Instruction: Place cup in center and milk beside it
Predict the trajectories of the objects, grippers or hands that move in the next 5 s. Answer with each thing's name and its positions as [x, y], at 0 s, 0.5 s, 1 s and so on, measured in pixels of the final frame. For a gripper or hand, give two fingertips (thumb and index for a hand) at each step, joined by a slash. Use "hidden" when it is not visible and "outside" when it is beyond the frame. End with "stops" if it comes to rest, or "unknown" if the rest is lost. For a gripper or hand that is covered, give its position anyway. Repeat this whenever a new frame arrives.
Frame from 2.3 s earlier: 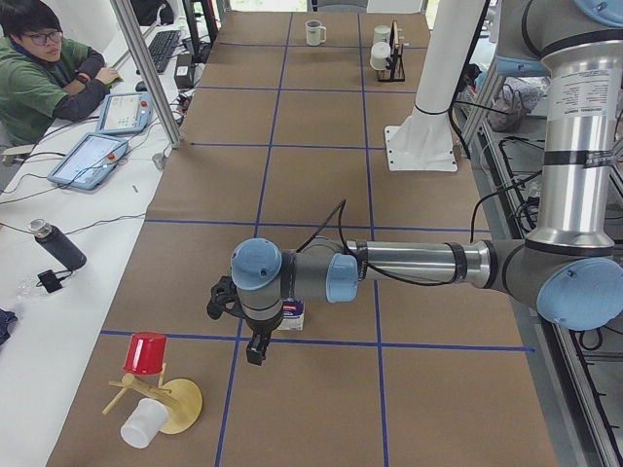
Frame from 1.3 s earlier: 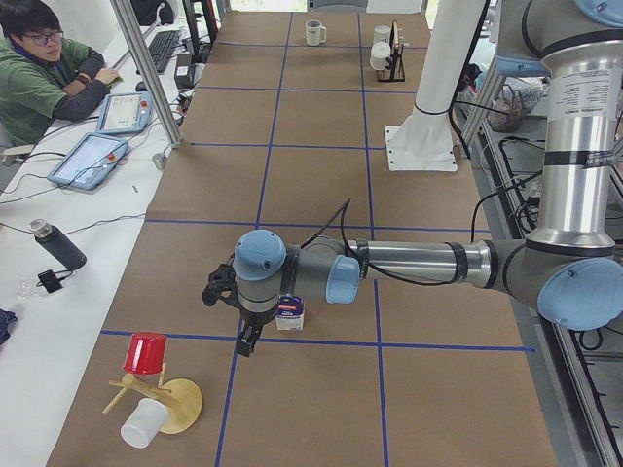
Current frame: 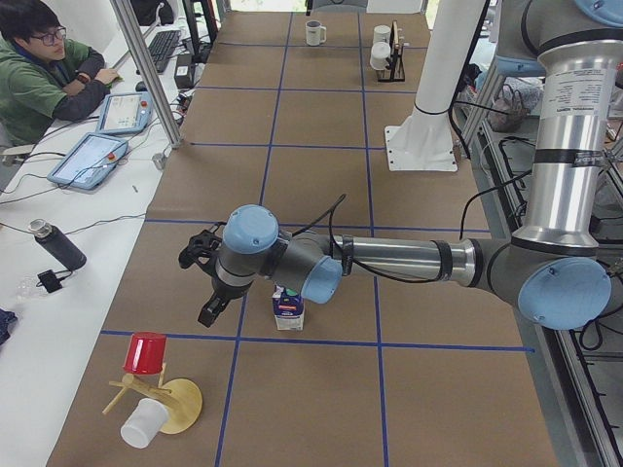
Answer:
white mug: [314, 33] [314, 33] [314, 33] [310, 31] [297, 33] [272, 44] [286, 74] [302, 105] [314, 128] [316, 136] [317, 138]
robot's left gripper: [210, 320]/[234, 290] [210, 320]/[234, 290] [210, 319]/[234, 290] [211, 320]/[235, 291] [213, 323]/[236, 294] [215, 324]/[238, 295] [218, 323]/[241, 294] stops
robot's right gripper: [306, 13]/[305, 4] [305, 24]/[306, 16] [310, 29]/[310, 25] [309, 27]/[309, 27] [296, 23]/[296, 22] [271, 35]/[271, 34] [273, 82]/[273, 81] [296, 112]/[296, 112] [310, 128]/[310, 127] [311, 135]/[312, 135] [307, 138]/[308, 127]

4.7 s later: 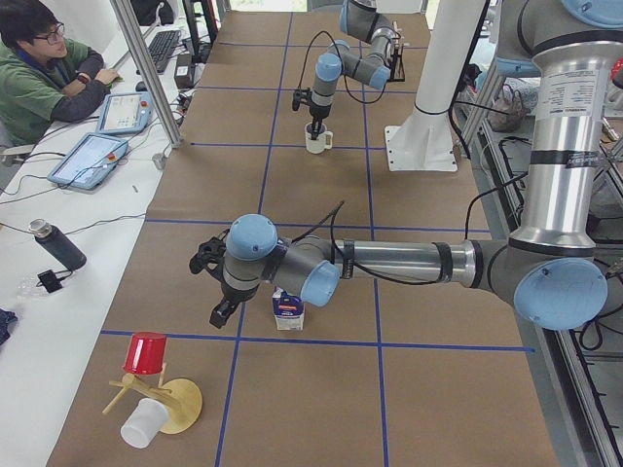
blue and white milk carton: [288, 304] [288, 304] [288, 304] [288, 304] [288, 304] [288, 304] [288, 304] [288, 304] [288, 304] [288, 304] [285, 287]
robot's left gripper: [222, 321]/[245, 293] [222, 321]/[245, 294] [222, 309]/[242, 280] [229, 284]/[243, 254] [244, 287]/[255, 257] [266, 299]/[275, 267] [276, 307]/[283, 276] [282, 305]/[288, 275] [282, 306]/[287, 280] [282, 306]/[286, 286] [280, 298]/[284, 282]
robot's right gripper: [311, 137]/[312, 135] [300, 132]/[302, 119] [266, 92]/[267, 78] [269, 47]/[265, 36] [301, 17]/[299, 6] [321, 5]/outside stops

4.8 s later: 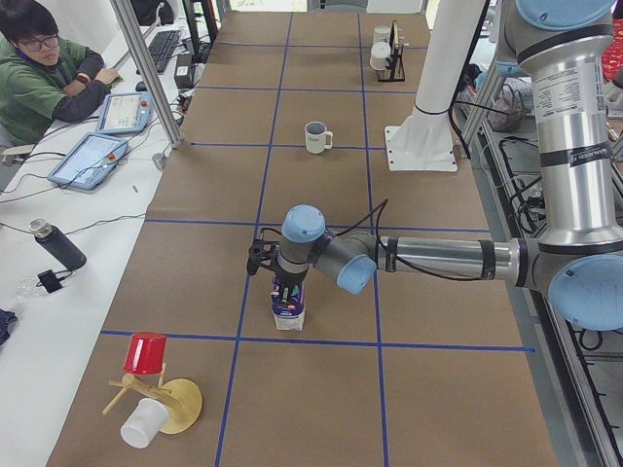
blue and white milk carton: [288, 304] [281, 264] [275, 224] [290, 169] [310, 155] [330, 145] stops
robot's left gripper: [282, 304]/[285, 287] [279, 278]/[283, 263] [270, 222]/[272, 208] [283, 163]/[284, 152] [316, 139]/[315, 129] [329, 138]/[328, 129] [330, 136]/[329, 128] [330, 132]/[330, 115] [313, 126]/[314, 108] [281, 157]/[289, 140] [242, 226]/[259, 204]

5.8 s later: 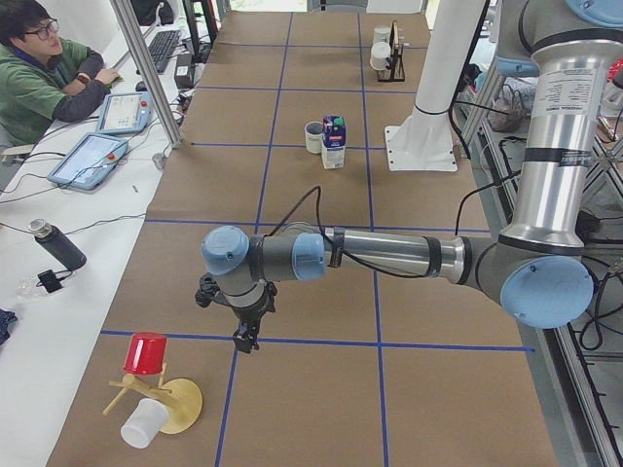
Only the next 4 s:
hand on the right: [114, 70]/[120, 76] [112, 69]/[119, 75] [108, 66]/[115, 71] [99, 61]/[105, 62] [90, 55]/[96, 53] [84, 47]/[90, 45] [77, 40]/[83, 38] [70, 34]/[76, 32] [61, 35]/[66, 31]

